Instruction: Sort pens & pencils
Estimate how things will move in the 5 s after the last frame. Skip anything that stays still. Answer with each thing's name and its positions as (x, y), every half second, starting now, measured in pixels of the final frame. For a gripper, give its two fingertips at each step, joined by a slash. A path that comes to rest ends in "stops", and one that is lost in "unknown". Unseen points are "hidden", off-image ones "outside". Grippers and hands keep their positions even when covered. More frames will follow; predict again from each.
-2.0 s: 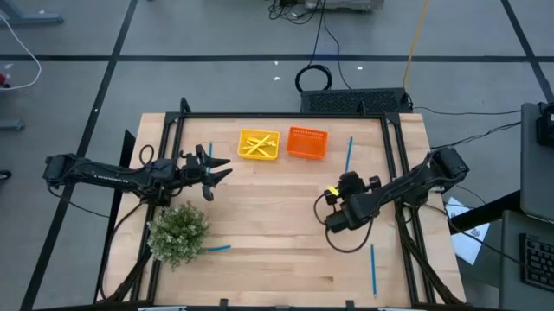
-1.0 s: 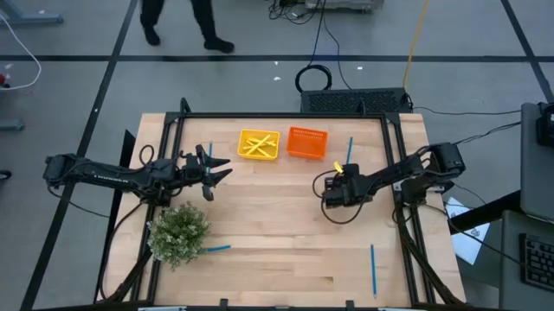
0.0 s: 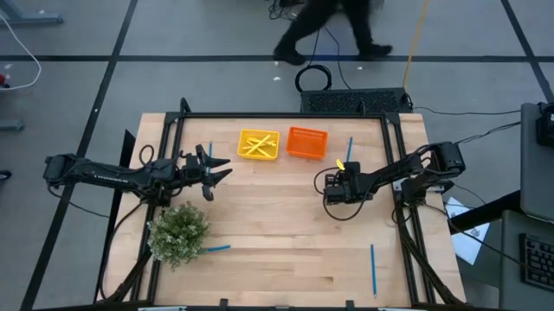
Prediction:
blue pen: (349, 156) (348, 156) (347, 155) (347, 154) (345, 152) (328, 146) (303, 158) (285, 163) (303, 152) (312, 147) (311, 145)
robot's left gripper: (231, 161)/(232, 169) (231, 161)/(232, 169) (231, 161)/(232, 169) (231, 161)/(232, 169) (231, 161)/(232, 169) (230, 159)/(231, 167) (239, 166)/(239, 176) stops
robot's right gripper: (345, 173)/(347, 173) (342, 172)/(348, 172) (347, 171)/(349, 171) (351, 174)/(351, 174) (349, 169)/(349, 169) (335, 160)/(335, 160) (302, 173)/(302, 173) (302, 180)/(302, 180) (322, 159)/(322, 159) (330, 158)/(330, 158) (323, 153)/(323, 153)

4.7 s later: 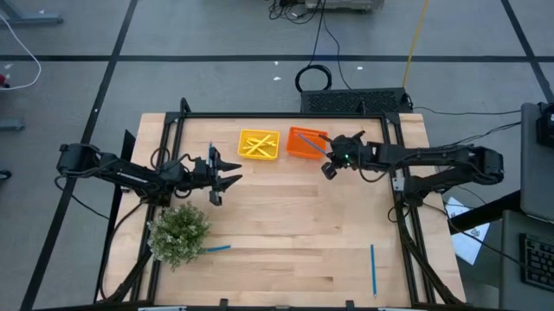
robot's left gripper: (242, 166)/(242, 176) (242, 167)/(243, 176) (242, 167)/(243, 176) (238, 164)/(239, 173) (233, 158)/(235, 167) (233, 159)/(235, 168) (219, 146)/(226, 150) (204, 138)/(211, 140) (207, 138)/(214, 139) (208, 141)/(216, 142) (209, 144)/(214, 145)
robot's right gripper: (328, 155)/(328, 155) (322, 152)/(322, 152) (321, 149)/(326, 145) (309, 161)/(312, 154) (317, 170)/(319, 161) (316, 176)/(317, 168) stops

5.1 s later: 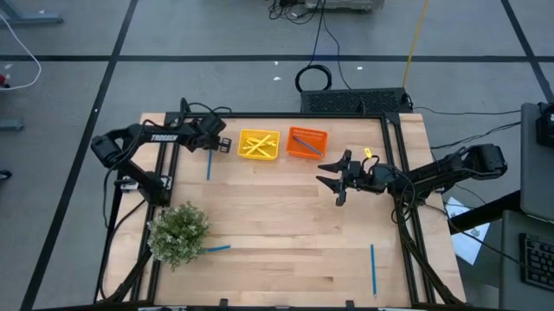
blue pen: (209, 161) (207, 166) (211, 169) (227, 166) (242, 162) (245, 160) (245, 160) (245, 160) (245, 160) (244, 164) (244, 165)
robot's left gripper: (210, 146)/(214, 147) (205, 150)/(208, 151) (208, 148)/(211, 148) (209, 149)/(212, 150) (211, 150)/(213, 151) (222, 151)/(223, 154) (229, 149)/(229, 152) (233, 140)/(234, 143) (233, 147)/(233, 148) (228, 162)/(228, 163) (222, 166)/(222, 168)

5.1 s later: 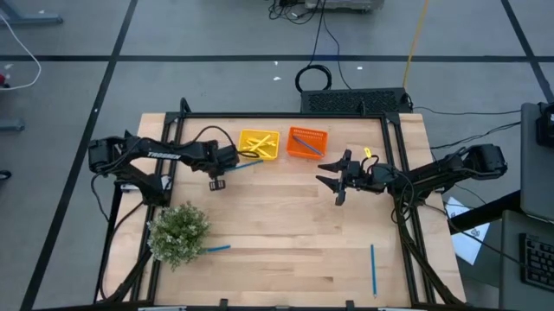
blue pen: (244, 165) (244, 165) (244, 165) (244, 165) (244, 165) (244, 165) (242, 166) (239, 175) (243, 181) (251, 183) (252, 171)
robot's left gripper: (219, 166)/(220, 169) (220, 168)/(223, 175) (220, 167)/(222, 173) (220, 169)/(222, 176) (221, 169)/(223, 176) (222, 169)/(223, 174) (222, 172)/(222, 172) (215, 180)/(215, 180) (216, 187)/(216, 187) (227, 186)/(227, 186) (239, 172)/(239, 172)

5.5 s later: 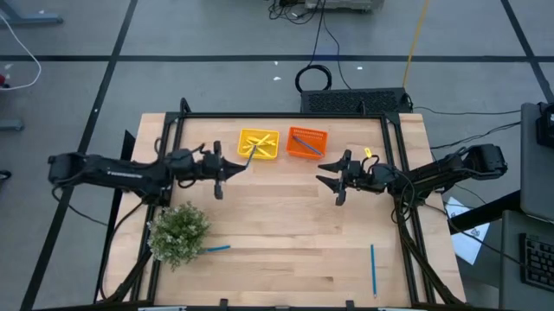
blue pen: (251, 156) (258, 156) (278, 169) (289, 175) (295, 178) (291, 176) (293, 175) (306, 167) (311, 153) (313, 136) (305, 138)
robot's left gripper: (246, 168)/(246, 168) (251, 169)/(251, 169) (271, 180)/(271, 180) (273, 185)/(273, 185) (284, 188)/(284, 188) (278, 187)/(278, 187) (278, 187)/(278, 187) (260, 170)/(261, 179) (238, 164)/(240, 173) stops
robot's right gripper: (316, 175)/(317, 167) (314, 176)/(316, 167) (287, 181)/(289, 172) (285, 184)/(287, 172) (285, 185)/(286, 169) (286, 180)/(286, 172) (286, 176)/(286, 176) (293, 171)/(293, 171) (310, 161)/(310, 160) (311, 136)/(312, 136) (308, 137)/(308, 136)

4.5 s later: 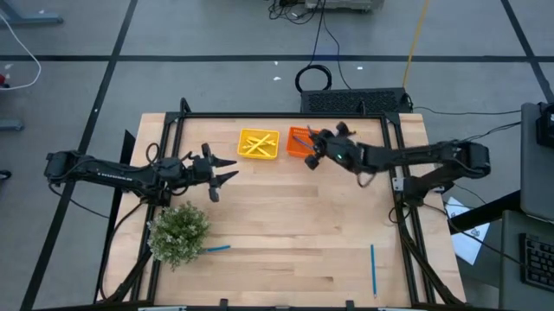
robot's right gripper: (311, 136)/(312, 136) (308, 137)/(308, 136) (311, 141)/(314, 139) (311, 141)/(316, 136) (315, 175)/(317, 166) (321, 181)/(322, 171) (307, 201)/(307, 191) (348, 262)/(353, 255) (370, 297)/(380, 294) (374, 299)/(384, 295) (373, 301)/(380, 299)

